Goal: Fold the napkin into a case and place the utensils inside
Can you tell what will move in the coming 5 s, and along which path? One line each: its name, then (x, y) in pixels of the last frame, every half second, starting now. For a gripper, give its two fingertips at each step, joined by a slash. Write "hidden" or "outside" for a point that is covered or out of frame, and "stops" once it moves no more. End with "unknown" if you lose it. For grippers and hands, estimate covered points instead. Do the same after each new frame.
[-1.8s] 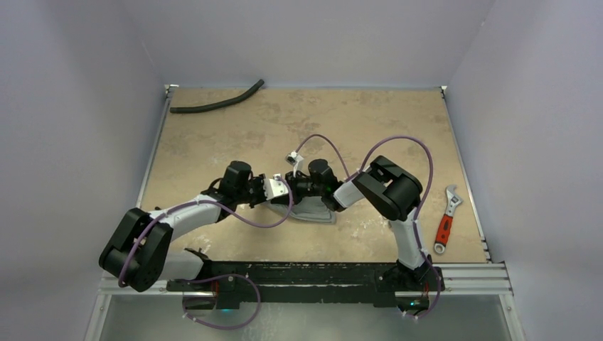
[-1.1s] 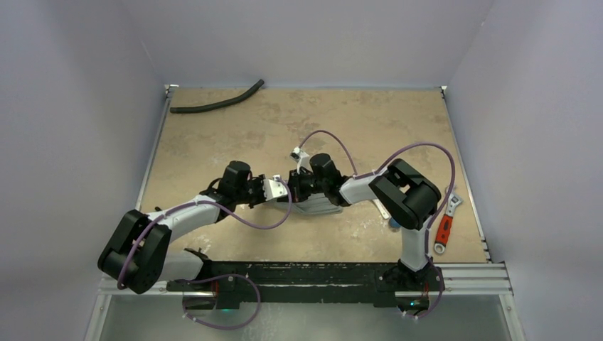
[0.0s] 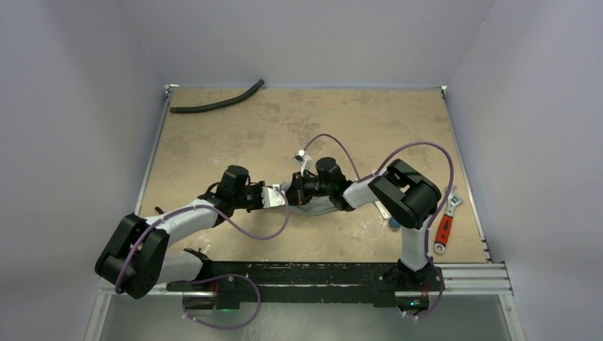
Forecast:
gray cloth napkin: (307, 200) (305, 197) (304, 195) (302, 196) (300, 196) (300, 198) (300, 203) (296, 205) (291, 206) (282, 206) (270, 205)
robot's left gripper: (270, 196)/(270, 197) (270, 197)/(270, 198) (269, 194)/(269, 195) (270, 187)/(270, 188) (271, 188)/(272, 189) (269, 197)/(269, 198) (271, 198)/(271, 198) (270, 201)/(270, 201) (267, 203)/(267, 204) (252, 205)/(251, 206) (238, 210)/(238, 211)
robot's right gripper: (279, 201)/(279, 201) (277, 196)/(277, 196) (276, 196)/(276, 196) (276, 196)/(276, 196) (273, 193)/(273, 193) (272, 194)/(272, 194) (276, 201)/(280, 200) (302, 195)/(306, 194) (292, 215)/(305, 196) (288, 230)/(297, 208) (284, 229)/(291, 206)

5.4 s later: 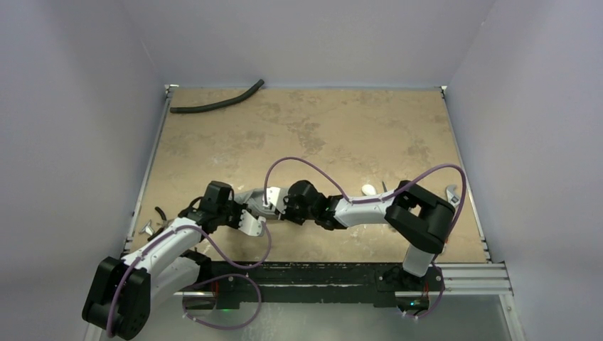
gray cloth napkin: (268, 205) (266, 211) (263, 216) (260, 218) (258, 218) (257, 219) (257, 220) (257, 225) (255, 225) (257, 220) (258, 218)
robot's left gripper: (238, 210)/(238, 211) (238, 210)/(238, 212) (235, 220)/(234, 224) (239, 214)/(237, 221) (237, 187)/(239, 193) (254, 189)/(257, 200) (259, 196)/(261, 205) (257, 195)/(258, 202) (250, 194)/(251, 200) (256, 183)/(258, 190) (262, 198)/(261, 206)
robot's right gripper: (284, 214)/(284, 213) (282, 224)/(282, 223) (280, 229)/(280, 228) (281, 232)/(281, 231) (281, 232)/(281, 231) (280, 232)/(280, 231) (280, 234)/(280, 233) (282, 239)/(282, 238) (278, 236)/(278, 235) (282, 228)/(283, 227) (281, 229)/(281, 229)

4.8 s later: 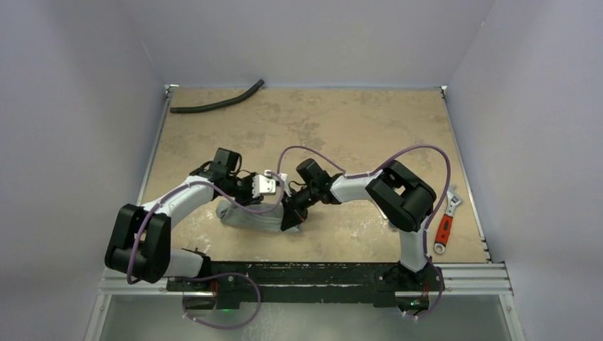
robot's left gripper: (261, 194)/(261, 202) (269, 200)/(268, 206) (274, 201)/(274, 205) (275, 206)/(273, 210) (275, 209)/(273, 212) (274, 212)/(273, 215) (274, 211)/(273, 214) (270, 180)/(269, 187) (259, 225)/(257, 228) (264, 220)/(262, 223) (267, 216)/(265, 219)

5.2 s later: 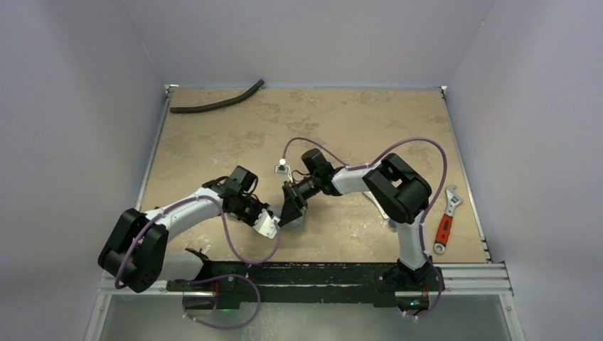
robot's left gripper: (266, 216)/(265, 219) (265, 217)/(264, 220) (265, 217)/(265, 219) (266, 216)/(266, 217) (266, 215)/(266, 217) (266, 216)/(266, 217) (265, 214)/(265, 217) (249, 210)/(249, 212) (248, 211)/(248, 214) (249, 211)/(249, 213) (244, 200)/(245, 204)
robot's right gripper: (279, 224)/(281, 217) (284, 202)/(284, 202) (294, 216)/(294, 216) (301, 201)/(302, 200) (289, 213)/(289, 213) (284, 222)/(284, 222) (285, 222)/(285, 222) (286, 222)/(286, 222) (265, 206)/(266, 205) (252, 220)/(252, 220) (251, 220)/(251, 220)

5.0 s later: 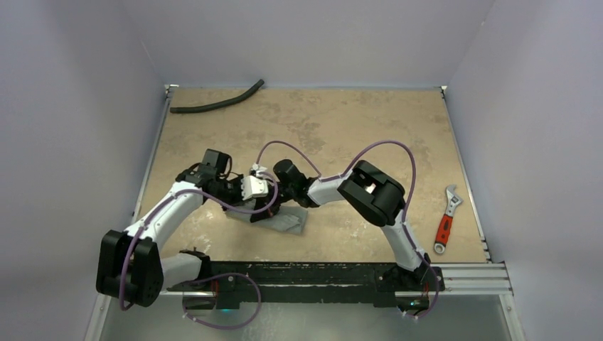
gray cloth napkin: (269, 218) (282, 214) (290, 211) stops
robot's left gripper: (244, 200)/(245, 204) (245, 196)/(246, 202) (256, 192)/(257, 197) (261, 197)/(263, 202) (262, 202)/(262, 203) (261, 201)/(261, 201) (261, 200)/(261, 201) (261, 199)/(261, 200) (263, 195)/(263, 196) (262, 199)/(264, 202) (262, 199)/(264, 204)
robot's right gripper: (251, 220)/(251, 220) (272, 222)/(272, 222) (281, 222)/(281, 222) (280, 222)/(280, 222) (278, 220)/(278, 220) (277, 216)/(277, 216) (269, 209)/(269, 209) stops

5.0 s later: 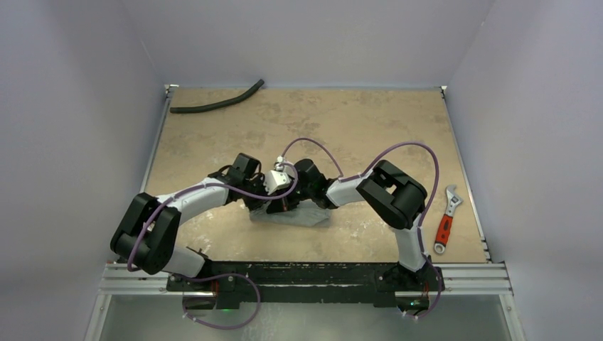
gray cloth napkin: (289, 212) (290, 212) (292, 213) (293, 213) (291, 210) (292, 199) (286, 177) stops
robot's left gripper: (261, 199)/(264, 204) (263, 200)/(264, 201) (263, 197)/(264, 197) (265, 199)/(266, 200) (264, 203)/(264, 204) (263, 198)/(264, 199) (264, 188)/(264, 189) (259, 183)/(259, 184) stops
robot's right gripper: (268, 212)/(268, 212) (270, 213)/(270, 212) (272, 212)/(272, 212) (272, 211)/(272, 211) (269, 209)/(269, 209) (269, 199)/(269, 199) (270, 180)/(270, 180) (270, 180)/(270, 180) (272, 183)/(272, 183) (263, 189)/(263, 189) (261, 188)/(261, 188)

